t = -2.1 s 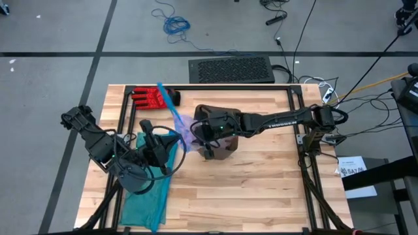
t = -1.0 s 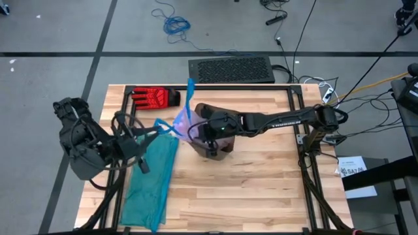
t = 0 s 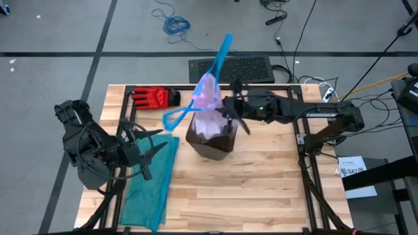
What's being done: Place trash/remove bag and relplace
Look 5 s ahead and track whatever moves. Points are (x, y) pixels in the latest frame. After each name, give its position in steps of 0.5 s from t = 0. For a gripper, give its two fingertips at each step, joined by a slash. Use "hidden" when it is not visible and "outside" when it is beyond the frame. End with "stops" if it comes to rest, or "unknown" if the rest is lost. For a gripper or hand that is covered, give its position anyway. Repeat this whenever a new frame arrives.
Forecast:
pink trash bag with blue drawstrings: (208, 106) (235, 94) (266, 119) (267, 152) (273, 179) (276, 177) (279, 184) (279, 193) stops
robot's left gripper: (163, 130)/(168, 141) (160, 129)/(163, 135) (165, 133)/(165, 133) (165, 133)/(165, 133) (165, 133)/(165, 133) (165, 133)/(165, 133) (165, 134)/(165, 134) (165, 135)/(165, 135) (166, 143)/(166, 143) (170, 164)/(172, 170) (165, 171)/(168, 178)
robot's right gripper: (208, 105)/(208, 105) (235, 93)/(235, 93) (265, 120)/(265, 120) (271, 157)/(271, 157) (277, 195)/(277, 195) (276, 179)/(276, 179) (278, 194)/(278, 194) (280, 202)/(281, 201) (285, 193)/(290, 186) (282, 182)/(286, 173) (281, 179)/(285, 170)

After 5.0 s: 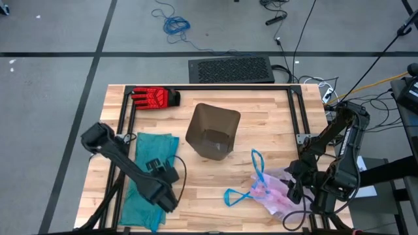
teal trash bag: (150, 180) (150, 179) (150, 177) (157, 170) (169, 163) (174, 158) (176, 155) (175, 151) (181, 147) (182, 116) (198, 98)
robot's left gripper: (165, 171)/(168, 178) (167, 164)/(169, 170) (163, 164)/(163, 164) (161, 153)/(161, 153) (159, 143)/(159, 143) (162, 145)/(162, 145) (163, 143)/(163, 143) (165, 139)/(165, 139) (163, 128)/(163, 128) (159, 108)/(159, 108) (158, 107)/(160, 113)
robot's right gripper: (281, 179)/(285, 170) (280, 179)/(285, 170) (279, 178)/(283, 169) (268, 180)/(270, 170) (242, 175)/(244, 163) (214, 172)/(213, 160) (198, 157)/(195, 145) (178, 170)/(176, 161) (181, 128)/(181, 128) (194, 89)/(194, 89) (212, 68)/(212, 68)

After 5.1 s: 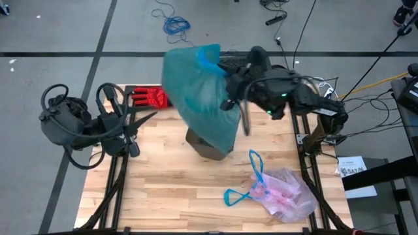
teal trash bag: (202, 95) (209, 102) (211, 107) (219, 106) (220, 110) (220, 114) (220, 120) (221, 136) (223, 135) stops
brown translucent trash bin: (213, 131) (213, 131) (213, 131) (213, 131) (213, 131) (213, 131) (213, 131) (213, 131) (215, 127) (217, 124) (220, 122)
robot's left gripper: (157, 106)/(159, 110) (160, 114)/(160, 114) (151, 106)/(151, 106) (144, 85)/(144, 85) (177, 105)/(177, 105) (193, 69)/(193, 69) (216, 90)/(216, 90) (223, 133)/(223, 133) (227, 131)/(227, 131) (219, 110)/(219, 110) (222, 122)/(222, 122)
robot's right gripper: (218, 66)/(218, 66) (211, 88)/(211, 88) (223, 118)/(223, 118) (231, 125)/(231, 125) (231, 129)/(231, 129) (231, 136)/(231, 136) (233, 135)/(233, 135) (236, 131)/(236, 131) (234, 129)/(234, 129) (232, 129)/(232, 129) (229, 131)/(229, 131)

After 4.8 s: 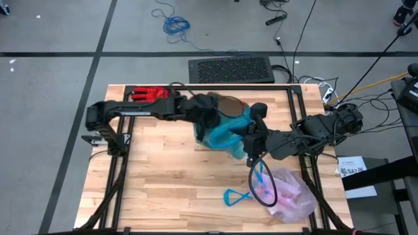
teal trash bag: (223, 132) (225, 138) (225, 134) (226, 129) (229, 122) (233, 120) (232, 120) (232, 121) (237, 125) (236, 127) (233, 130)
robot's left gripper: (222, 122)/(222, 122) (224, 128)/(224, 128) (218, 117)/(218, 117) (190, 134)/(190, 134) (209, 136)/(209, 136) (214, 125)/(214, 125) (210, 114)/(210, 114) (210, 103)/(210, 103) (225, 118)/(225, 118) (225, 121)/(225, 121) (210, 103)/(210, 103)
robot's right gripper: (230, 130)/(230, 130) (228, 135)/(228, 135) (234, 113)/(234, 113) (235, 107)/(235, 107) (236, 107)/(236, 107) (241, 101)/(241, 101) (242, 100)/(242, 100) (244, 107)/(244, 107) (243, 115)/(243, 115) (241, 119)/(241, 119) (228, 132)/(228, 132)

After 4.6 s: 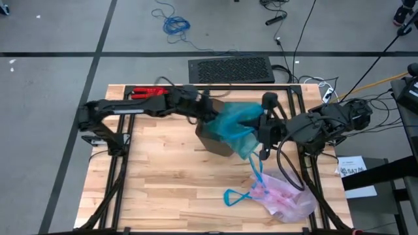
teal trash bag: (235, 127) (233, 131) (230, 136) (230, 134) (228, 127) (225, 116) (225, 114) (227, 114) (228, 116) (226, 120) (224, 123)
robot's left gripper: (223, 117)/(223, 117) (212, 105)/(212, 105) (227, 117)/(227, 117) (218, 127)/(218, 127) (213, 124)/(213, 124) (209, 109)/(209, 109) (191, 111)/(191, 111) (213, 124)/(213, 124) (225, 130)/(225, 130) (215, 125)/(215, 125) (187, 116)/(187, 116)
robot's right gripper: (238, 123)/(238, 123) (225, 133)/(225, 133) (219, 139)/(219, 139) (225, 135)/(225, 135) (223, 120)/(223, 120) (219, 96)/(219, 96) (224, 92)/(224, 92) (225, 96)/(225, 96) (224, 94)/(224, 94) (220, 99)/(220, 99) (214, 113)/(214, 113)

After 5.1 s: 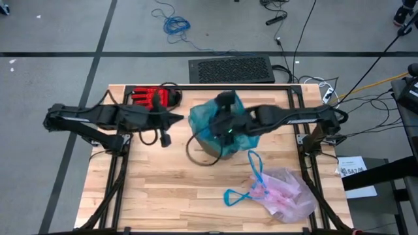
teal trash bag: (223, 124) (224, 125) (224, 126) (218, 126) (214, 125) (214, 127) (213, 123) (215, 121) stops
brown translucent trash bin: (218, 129) (219, 130) (219, 130) (215, 130) (209, 129) (210, 131) (208, 125) stops
robot's left gripper: (184, 117)/(184, 117) (186, 129)/(186, 129) (182, 132)/(182, 132) (174, 132)/(174, 132) (172, 132)/(172, 132) (170, 130)/(170, 130) (168, 130)/(168, 130) (168, 129)/(168, 129) (168, 129)/(168, 129) (168, 128)/(168, 128) (175, 132)/(175, 132)
robot's right gripper: (213, 115)/(213, 115) (218, 111)/(218, 111) (214, 124)/(214, 124) (207, 134)/(207, 134) (205, 132)/(205, 132) (201, 129)/(201, 129) (206, 129)/(206, 129) (204, 125)/(203, 118) (207, 122)/(205, 111) (205, 115)/(203, 103) (218, 122)/(218, 109)

